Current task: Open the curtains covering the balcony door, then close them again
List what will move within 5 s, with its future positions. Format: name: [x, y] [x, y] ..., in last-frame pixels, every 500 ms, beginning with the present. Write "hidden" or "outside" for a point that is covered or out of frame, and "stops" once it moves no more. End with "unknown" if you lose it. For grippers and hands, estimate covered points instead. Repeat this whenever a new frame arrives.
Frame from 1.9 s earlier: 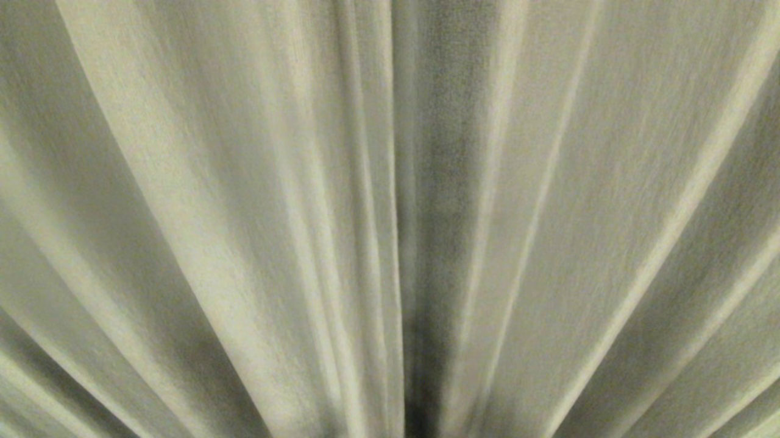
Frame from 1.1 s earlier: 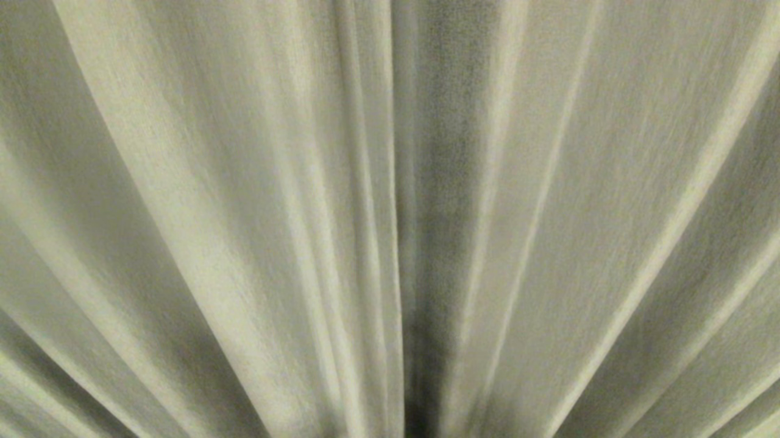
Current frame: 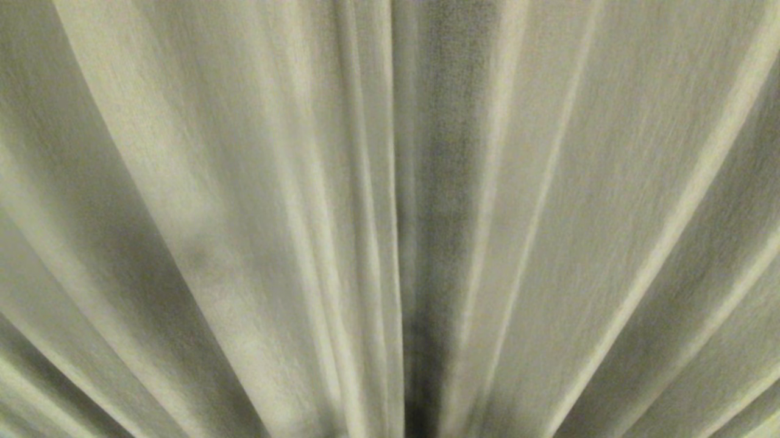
beige curtain panel: [199, 219] [199, 219] [199, 219] [199, 219] [199, 219] [199, 220] [200, 221] [191, 225] [181, 230] [167, 234] [150, 242]
beige curtain panel: [590, 219] [590, 219] [590, 219] [590, 219] [590, 219] [590, 219] [590, 219] [582, 218] [573, 216] [563, 215] [557, 214]
robot's left gripper: outside outside [66, 173] [234, 130] [289, 99] [311, 69] [318, 108] [316, 122] [295, 99] [243, 69] [183, 43]

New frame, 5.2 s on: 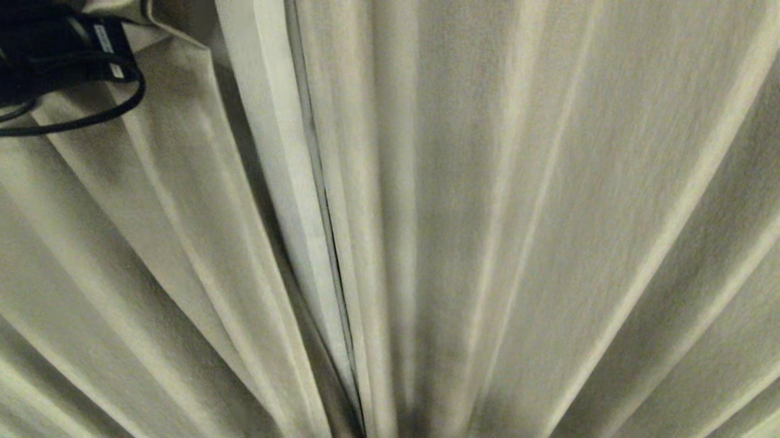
beige curtain panel: [143, 247] [107, 281] [89, 303] [85, 302] [83, 313] [81, 315] [79, 316] [77, 317] [74, 319] [71, 314] [68, 309]
robot's left gripper: [137, 38] [5, 28] outside outside stops

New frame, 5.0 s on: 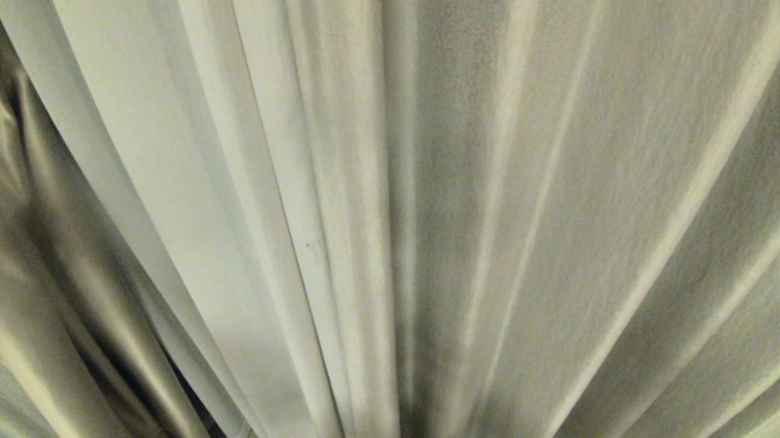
beige curtain panel: [68, 309] [83, 273] [118, 222] [158, 223] [200, 222] stops
beige curtain panel: [555, 214] [558, 214] [565, 215] [579, 218] [594, 219] stops
robot's left gripper: outside outside [94, 64] [110, 99] [58, 205] [19, 345] outside outside outside outside outside

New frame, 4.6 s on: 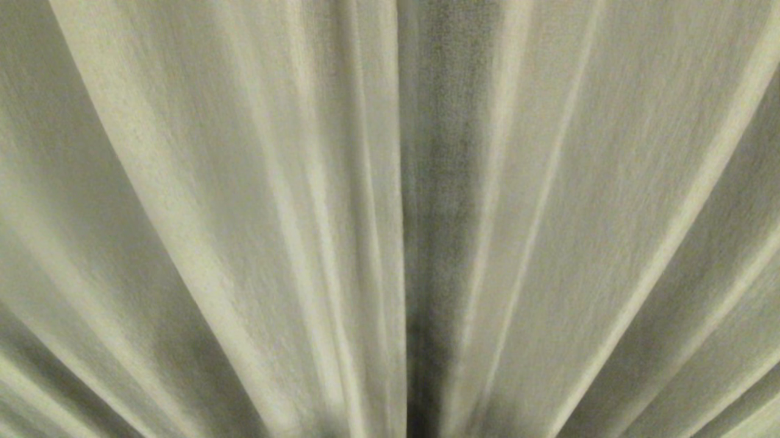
robot's right gripper: outside outside outside outside outside outside [760, 17] outside outside outside outside

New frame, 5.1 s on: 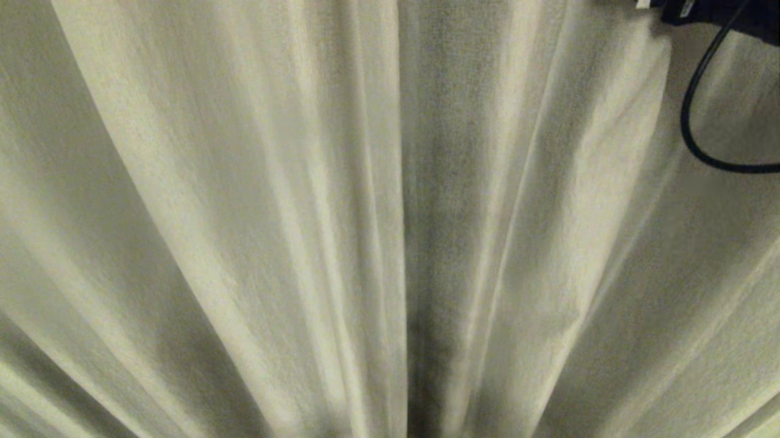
beige curtain panel: [201, 219] [201, 219] [201, 219] [201, 219] [201, 219] [201, 219] [200, 219] [199, 220] [185, 224] [159, 231] [133, 238]
beige curtain panel: [587, 219] [587, 220] [587, 220] [590, 219] [592, 219] [594, 219] [604, 219] [617, 219] [628, 222] [632, 227] [633, 231]

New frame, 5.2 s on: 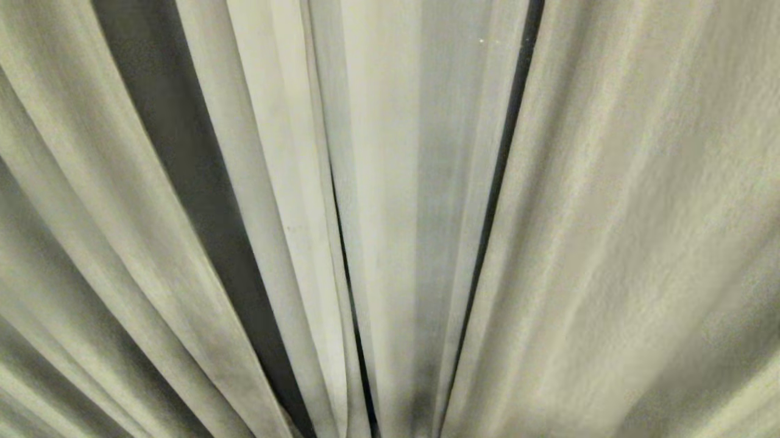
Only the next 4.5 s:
beige curtain panel: [124, 241] [108, 257] [93, 280] [70, 344] [66, 353] [60, 366] [55, 380] [45, 392] [36, 405] [29, 414]
beige curtain panel: [634, 232] [644, 245] [672, 276] [695, 292] [702, 332] [715, 360] [729, 388] [732, 392] [734, 396] [736, 399]

